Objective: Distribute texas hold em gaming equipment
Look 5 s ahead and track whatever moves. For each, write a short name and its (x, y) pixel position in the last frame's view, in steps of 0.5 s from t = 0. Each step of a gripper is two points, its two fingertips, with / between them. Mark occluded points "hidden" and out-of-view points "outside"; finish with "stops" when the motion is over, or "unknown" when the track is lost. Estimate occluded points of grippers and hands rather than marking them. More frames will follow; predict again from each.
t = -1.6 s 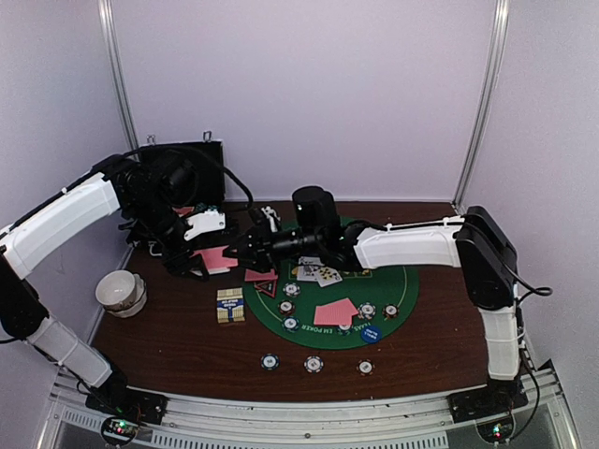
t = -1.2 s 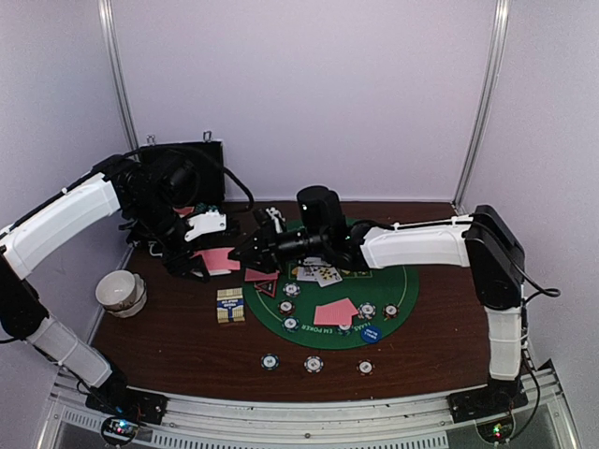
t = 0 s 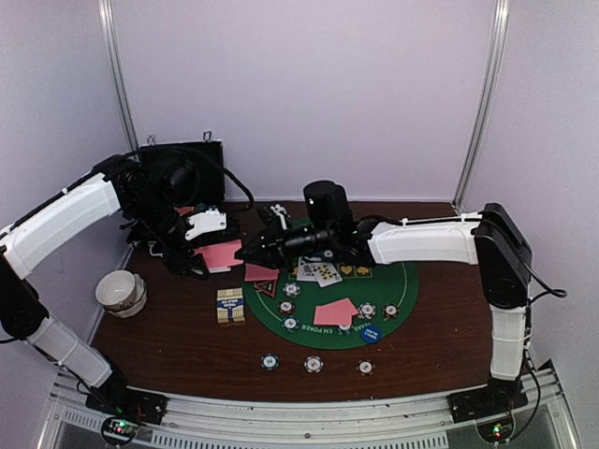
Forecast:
red-backed court card: (222, 254) (278, 261) (334, 268) (336, 273) (337, 277) stops
robot's right gripper: (238, 256)/(238, 256) (315, 224)/(315, 224) (347, 259)/(347, 259) (337, 273)/(339, 266) (343, 285)/(348, 264) (354, 288)/(362, 265) (341, 239)/(370, 224) (279, 245)/(307, 259) (230, 271)/(253, 291) (227, 267)/(246, 288) (238, 266)/(255, 287)

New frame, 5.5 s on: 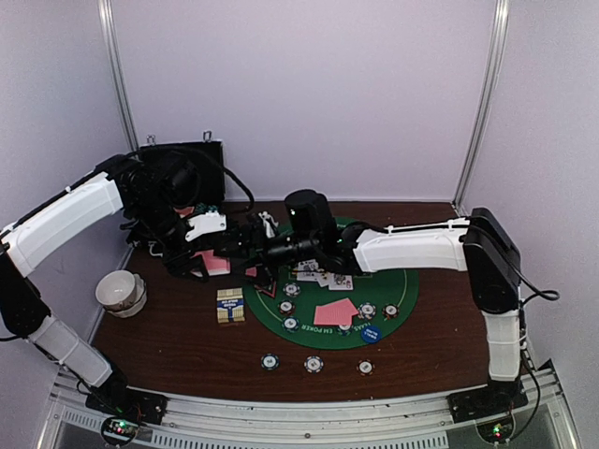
red-backed playing card: (211, 260) (212, 259) (214, 259) (219, 259) (222, 259) (236, 250) (255, 238) (329, 235) (355, 261) (361, 264) (362, 268)
robot's right gripper: (214, 254)/(228, 275) (201, 253)/(213, 273) (210, 256)/(219, 272) (222, 255)/(228, 265) (231, 250)/(234, 257) (233, 255)/(233, 255) (263, 237)/(263, 237) (349, 232)/(349, 232) (370, 262)/(370, 262) (372, 260)/(374, 263) (377, 251)/(390, 261)

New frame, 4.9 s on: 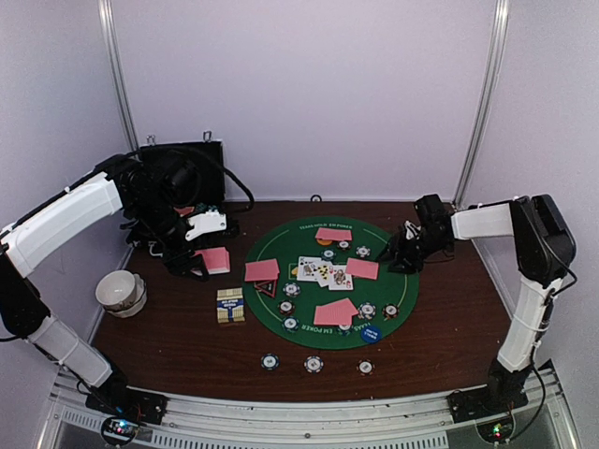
deck of red-backed cards: (212, 261) (213, 260) (214, 259) (214, 259) (214, 259) (214, 260) (214, 260) (215, 260) (213, 260) (202, 269) (189, 287)
red-backed playing card: (211, 259) (211, 257) (212, 257) (212, 257) (214, 257) (217, 258) (220, 257) (224, 256) (272, 237) (350, 251) (361, 275)
robot's left gripper: (205, 255)/(206, 278) (207, 254)/(207, 277) (208, 254)/(208, 277) (208, 254)/(209, 277) (209, 255)/(209, 277) (208, 256)/(209, 278) (208, 255)/(209, 278) (209, 255)/(209, 278) (207, 254)/(208, 277) (195, 263)/(198, 284) (182, 283)/(186, 303)
robot's right gripper: (377, 259)/(388, 268) (312, 231)/(327, 245) (241, 250)/(254, 268) (220, 246)/(231, 264) (212, 251)/(221, 266) (225, 256)/(230, 264) (232, 253)/(236, 260) (237, 252)/(237, 252) (286, 232)/(286, 232) (361, 247)/(361, 247) (370, 274)/(370, 274)

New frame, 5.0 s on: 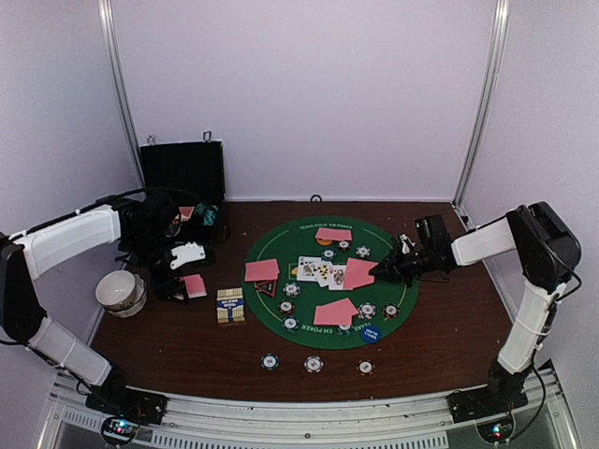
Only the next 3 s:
deck of red-backed cards: (189, 286) (191, 299) (194, 310) (195, 315) stops
red-backed playing card: (360, 274) (363, 283) (364, 288) stops
robot's left gripper: (182, 282)/(186, 302) (182, 299)/(186, 319) (189, 302)/(193, 326) (185, 266)/(197, 294) (159, 255)/(184, 272) (157, 259)/(185, 269) (152, 258)/(181, 266)
robot's right gripper: (370, 273)/(370, 273) (375, 279)/(386, 288) (381, 249)/(404, 266) (406, 230)/(436, 242) (456, 241)/(491, 246) (464, 244)/(498, 251) (450, 248)/(482, 250)

